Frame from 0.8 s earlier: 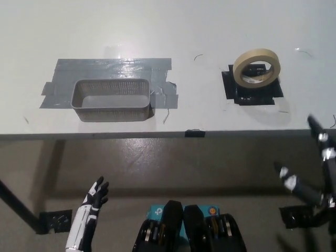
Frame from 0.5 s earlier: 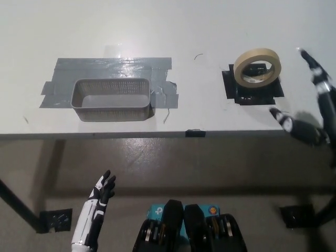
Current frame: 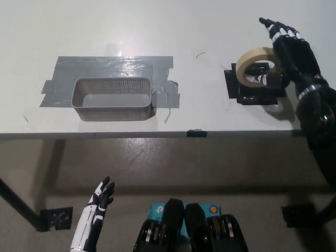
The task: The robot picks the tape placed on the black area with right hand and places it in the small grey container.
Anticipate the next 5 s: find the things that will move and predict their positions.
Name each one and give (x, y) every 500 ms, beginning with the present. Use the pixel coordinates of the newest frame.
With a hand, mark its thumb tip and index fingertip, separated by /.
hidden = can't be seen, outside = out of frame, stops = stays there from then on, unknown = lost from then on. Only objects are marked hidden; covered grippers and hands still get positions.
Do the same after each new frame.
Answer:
beige masking tape roll: (258, 68) (258, 68) (258, 68) (258, 68) (259, 67) (259, 58) (199, 38) (136, 54) (114, 76) (118, 92) (123, 96)
left robot hand: (112, 191)/(108, 177) (111, 195)/(107, 182) (113, 201)/(105, 185) (113, 206)/(104, 187) (108, 201)/(103, 183) (105, 195)/(102, 181) (105, 193)/(102, 180) (111, 193)/(107, 180) (118, 196)/(114, 178) (119, 195)/(116, 176) (121, 196)/(116, 177)
right robot hand: (258, 79)/(260, 19) (260, 78)/(259, 26) (253, 78)/(250, 30) (249, 75)/(245, 35) (261, 65)/(256, 44) (259, 56)/(259, 35) (201, 37)/(202, 14) (136, 53)/(135, 29) (112, 74)/(110, 49) (124, 94)/(113, 61) (146, 101)/(131, 57)

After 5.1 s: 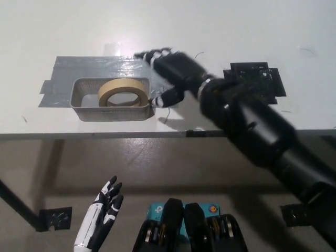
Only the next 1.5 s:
beige masking tape roll: (123, 97) (120, 97) (112, 98) (111, 98)
left robot hand: (121, 196)/(116, 177) (117, 195)/(115, 177) (117, 190)/(114, 176) (110, 197)/(106, 184)
right robot hand: (151, 102)/(135, 55) (200, 78)/(193, 13) (245, 209)/(247, 139) (238, 220)/(254, 163)

